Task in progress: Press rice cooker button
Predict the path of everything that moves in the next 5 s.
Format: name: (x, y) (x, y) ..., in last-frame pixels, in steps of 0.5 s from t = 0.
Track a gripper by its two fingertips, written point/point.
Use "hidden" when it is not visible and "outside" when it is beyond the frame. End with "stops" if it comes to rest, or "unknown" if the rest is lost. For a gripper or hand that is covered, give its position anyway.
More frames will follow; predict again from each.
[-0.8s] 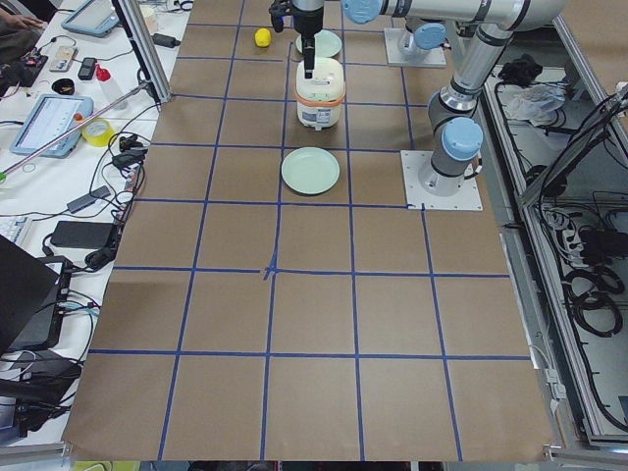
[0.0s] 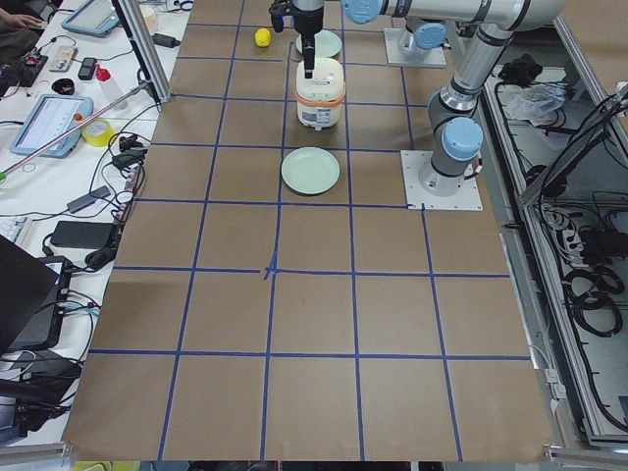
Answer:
right gripper: outside outside outside (317, 20)/(317, 18) (317, 26)/(317, 24) (317, 36)/(317, 34) (317, 46)/(317, 44) (317, 51)/(317, 49) (317, 55)/(317, 53) stops

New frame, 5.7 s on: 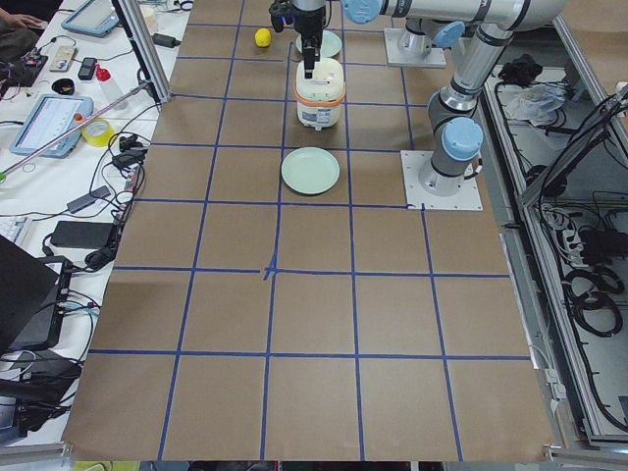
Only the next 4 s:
white rice cooker with orange handle: (320, 93) (320, 93) (320, 89) (320, 85) stops
right gripper: (317, 62)/(317, 60) (318, 63)/(318, 61) (317, 55)/(317, 53) (317, 41)/(317, 39) (317, 23)/(317, 21) outside outside outside outside

